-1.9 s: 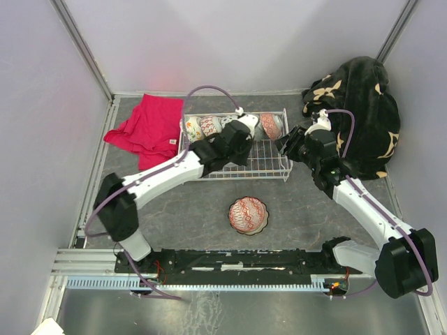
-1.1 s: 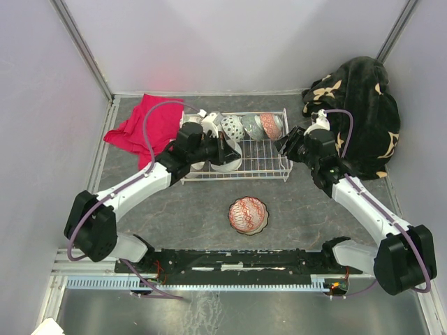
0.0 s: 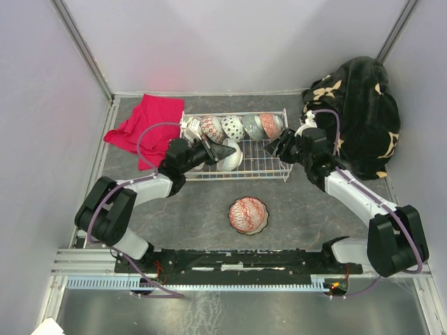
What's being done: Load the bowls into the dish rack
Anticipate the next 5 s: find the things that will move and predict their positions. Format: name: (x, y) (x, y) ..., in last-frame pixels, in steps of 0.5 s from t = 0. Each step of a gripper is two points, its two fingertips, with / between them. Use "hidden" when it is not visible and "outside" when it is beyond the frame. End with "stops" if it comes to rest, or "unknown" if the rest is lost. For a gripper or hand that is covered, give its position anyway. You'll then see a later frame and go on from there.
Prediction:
robot's left gripper: (236, 150)/(236, 150) (233, 152)/(233, 152) (232, 151)/(232, 151) (233, 151)/(233, 151) (231, 151)/(231, 151) (229, 152)/(229, 152) (230, 152)/(230, 152) (240, 152)/(240, 152) (240, 157)/(241, 156) (235, 158)/(236, 156) (230, 159)/(231, 159)
robot's right gripper: (265, 147)/(273, 150) (261, 148)/(269, 151) (252, 149)/(262, 151) (250, 156)/(260, 156) (249, 157)/(260, 157) (247, 158)/(258, 158) (248, 157)/(260, 156) (250, 156)/(263, 155) stops

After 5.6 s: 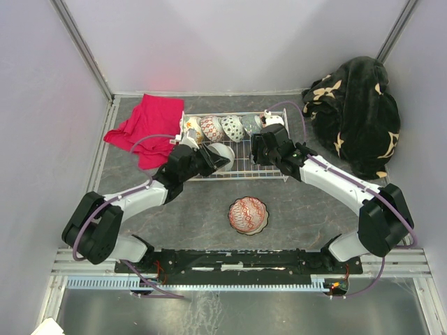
plain white bowl: (221, 158) (219, 158) (218, 158) (221, 158) (229, 155) (237, 155) (236, 156) (229, 157) (222, 157) (217, 161) (217, 161)
robot's left gripper: (227, 162)/(229, 161) (226, 163)/(227, 162) (224, 162)/(224, 162) (224, 161)/(224, 161) (236, 157)/(236, 157) (242, 159)/(242, 159) (239, 162)/(239, 162) (233, 166)/(233, 166) (224, 182)/(224, 182) (217, 178)/(217, 178) (206, 164)/(207, 164)
robot's right gripper: (251, 156)/(264, 155) (250, 156)/(264, 155) (250, 156)/(264, 155) (250, 156)/(264, 155) (251, 156)/(264, 155) (252, 155)/(265, 154) (253, 154)/(267, 153) (253, 153)/(267, 152) (253, 153)/(267, 152) (251, 153)/(265, 152) (239, 158)/(255, 156)

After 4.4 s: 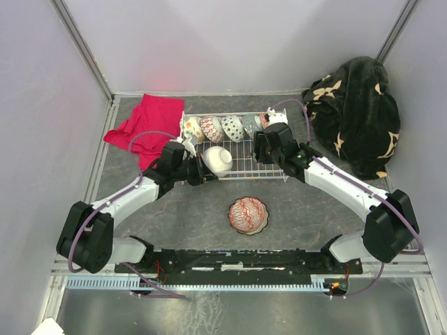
robot's left gripper: (217, 179)/(217, 179) (210, 166)/(211, 166) (181, 160)/(188, 158) (168, 168)/(179, 164) (169, 170)/(179, 165) stops
robot's right gripper: (252, 153)/(266, 152) (241, 157)/(258, 156) (225, 158)/(243, 155) (220, 159)/(237, 157) (220, 156)/(235, 154) (220, 155)/(231, 154) (220, 155)/(229, 154) (218, 153)/(228, 152) stops

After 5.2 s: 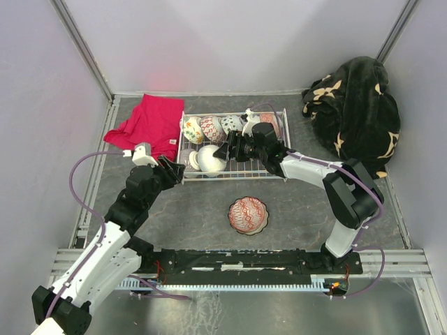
bowl with red zigzag interior: (247, 214) (247, 214) (247, 214) (247, 214) (247, 214) (249, 209) (253, 170) (252, 155) (249, 153) stops
robot's left gripper: (173, 169)/(183, 165) (175, 166)/(191, 163) (207, 182)/(228, 186) (245, 206)/(262, 216) (259, 216)/(264, 219) (262, 215)/(262, 215) (269, 177)/(269, 177) (262, 150)/(262, 150) (253, 149)/(253, 149) stops
robot's right gripper: (215, 155)/(227, 154) (222, 152)/(239, 150) (266, 135)/(287, 139) (282, 134)/(302, 142) (285, 134)/(304, 142) (285, 135)/(303, 143) (285, 136)/(303, 145) (286, 135)/(304, 144) (281, 138)/(299, 147) stops

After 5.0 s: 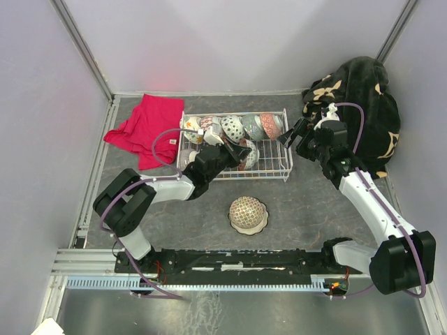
bowl with red zigzag interior: (247, 155) (247, 157) (244, 157) (240, 157) (237, 158) stops
robot's left gripper: (251, 149)/(251, 149) (251, 153)/(251, 153) (246, 156)/(246, 156) (240, 159)/(240, 159) (232, 168)/(232, 168) (223, 171)/(225, 171) (223, 178)/(232, 178) (241, 212)/(257, 219) (255, 219)/(266, 225) (259, 219)/(262, 221) (260, 214)/(260, 214)

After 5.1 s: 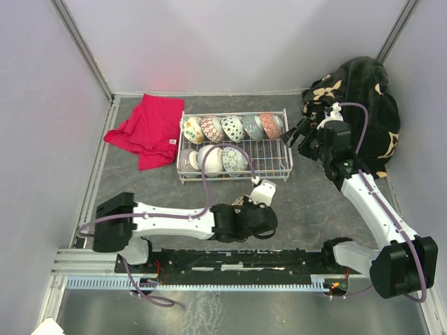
brown lattice-patterned bowl: (247, 211) (256, 177) (269, 158) (273, 155) (272, 155) stops
robot's left gripper: (260, 213)/(260, 213) (264, 176)/(264, 176) (277, 157)/(277, 157) (277, 152)/(277, 152) (278, 152)/(278, 152) (274, 152)/(274, 152) stops
robot's right gripper: (281, 136)/(298, 145) (282, 136)/(299, 144) (283, 135)/(300, 144) (284, 135)/(301, 144) (285, 135)/(302, 144) (285, 135)/(302, 144) (285, 135)/(302, 144) (284, 135)/(301, 144) (285, 136)/(301, 144) (286, 141)/(299, 148) (288, 148)/(295, 151)

